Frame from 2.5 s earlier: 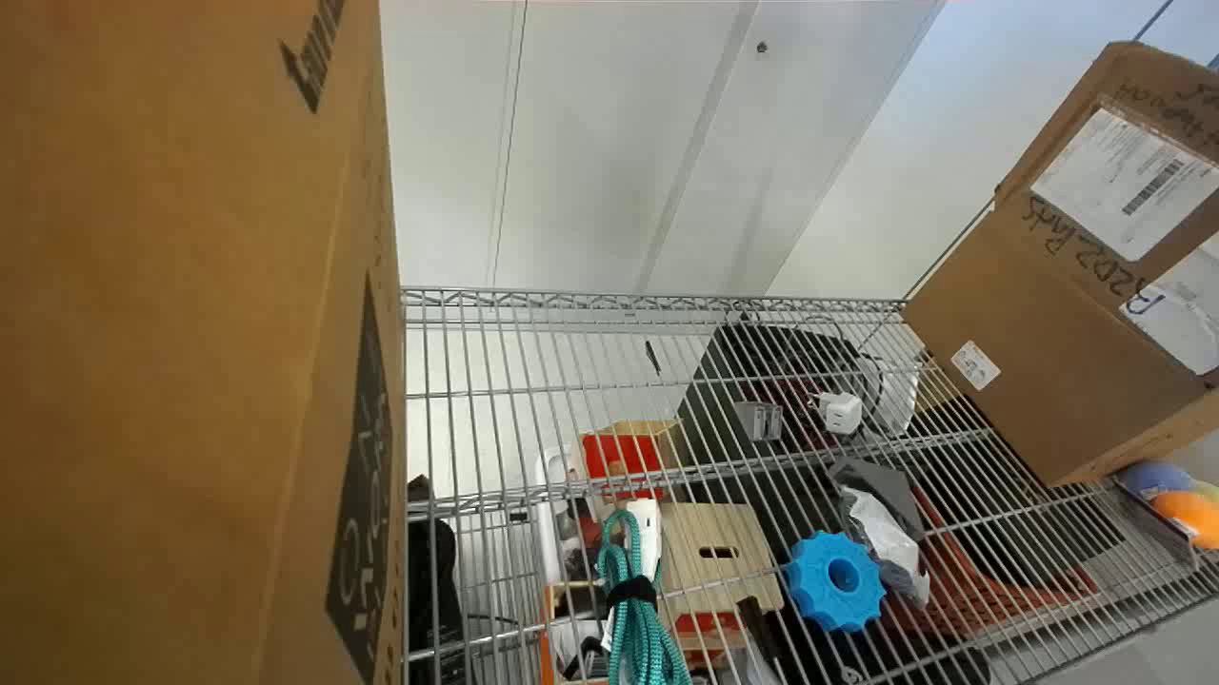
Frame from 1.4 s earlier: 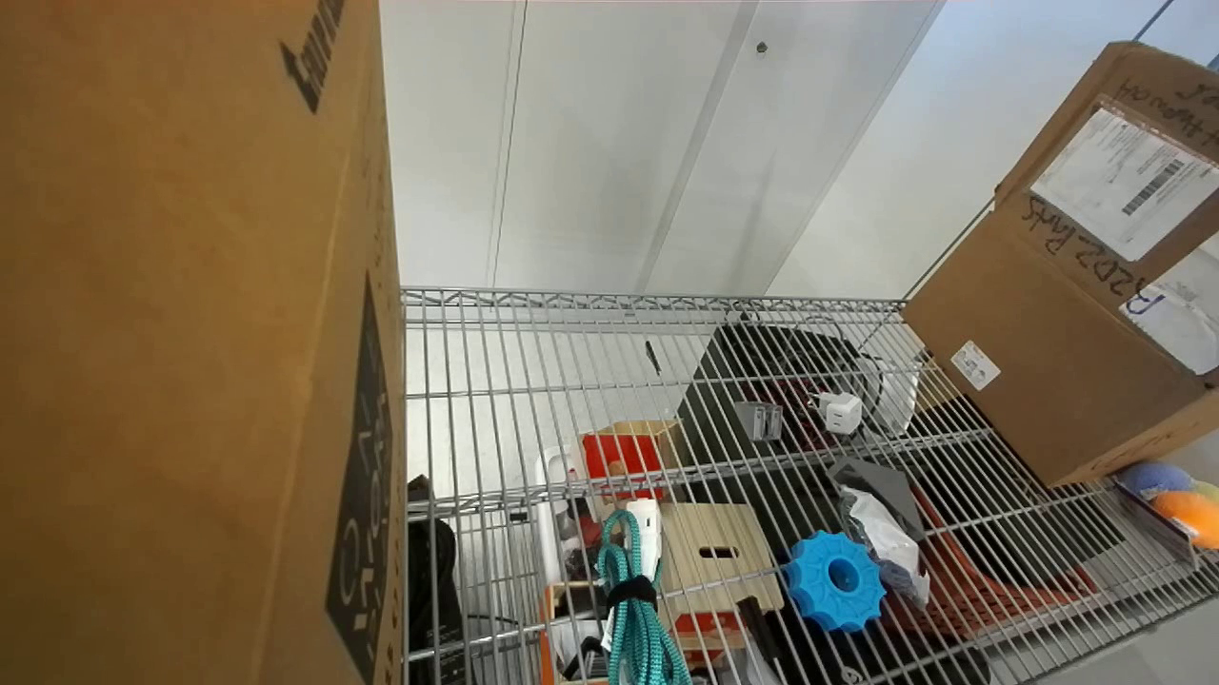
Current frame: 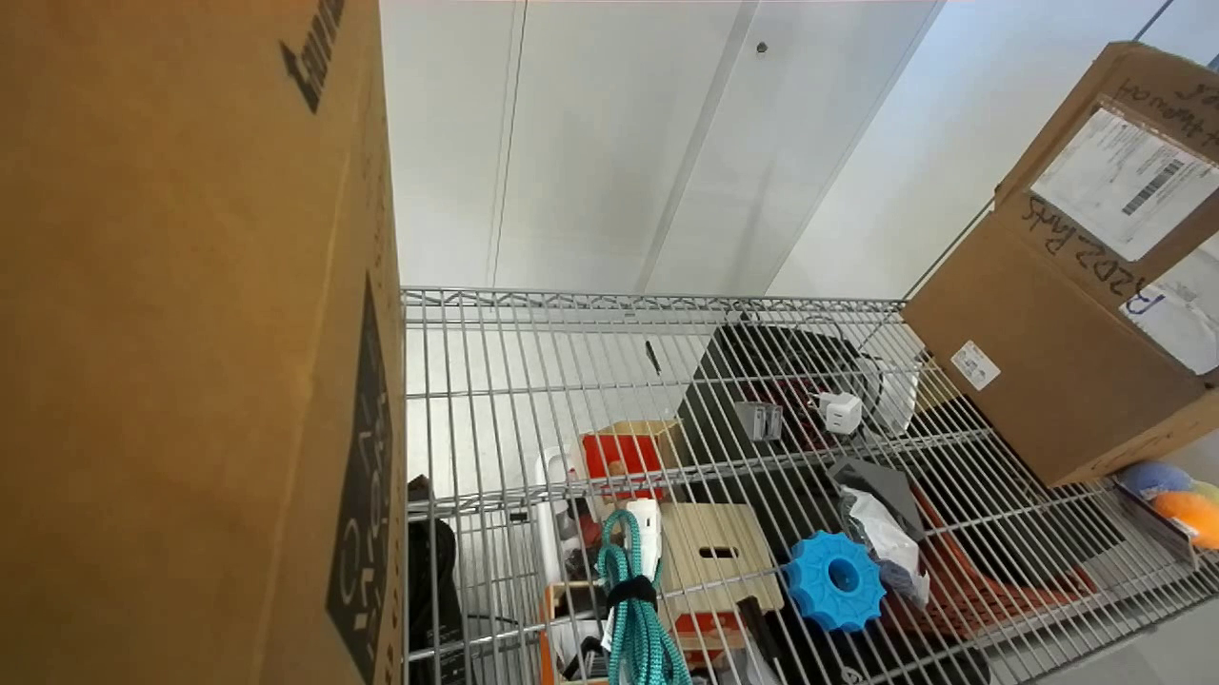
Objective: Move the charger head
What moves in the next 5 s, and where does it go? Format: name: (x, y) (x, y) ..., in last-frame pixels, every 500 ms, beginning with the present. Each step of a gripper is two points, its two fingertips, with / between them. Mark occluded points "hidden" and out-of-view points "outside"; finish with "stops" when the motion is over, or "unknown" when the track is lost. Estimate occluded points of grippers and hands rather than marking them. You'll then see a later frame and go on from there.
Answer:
gripper: outside outside (1189, 406)/(1156, 439) (1068, 401)/(1031, 434) (1063, 411)/(1027, 446) (1016, 409)/(989, 445) (971, 386)/(926, 412) (978, 392)/(932, 413) (924, 373)/(884, 395) (870, 376)/(833, 398) (860, 396)/(825, 418)

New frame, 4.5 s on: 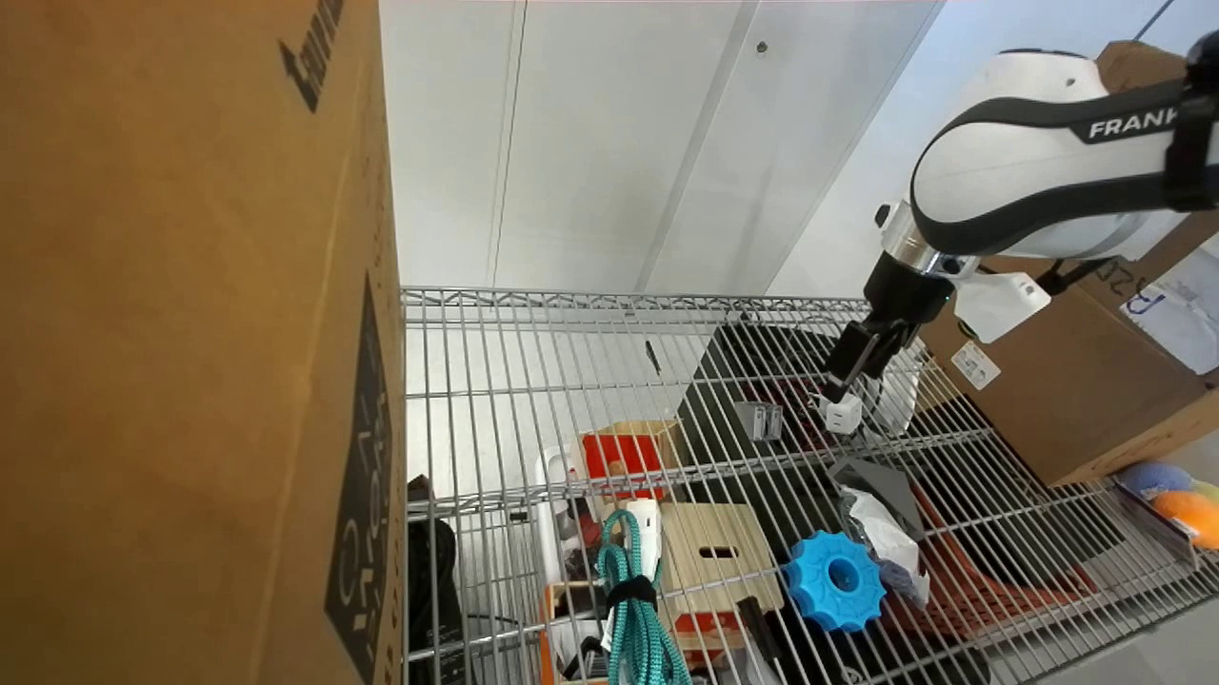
white charger head: (840, 411) (840, 411) (841, 409) (840, 398) (828, 362) (777, 361) (762, 362) (762, 360) (797, 412) (814, 424) (817, 450)
gripper: (868, 376)/(832, 399) (859, 398)/(824, 420) (842, 419)/(819, 433) (847, 408)/(830, 418) (835, 370)/(820, 381) (779, 365)/(765, 380) (764, 367)/(752, 384) (762, 365)/(754, 382) (804, 422)/(803, 439) (821, 422)/(823, 443) (824, 401)/(826, 434)

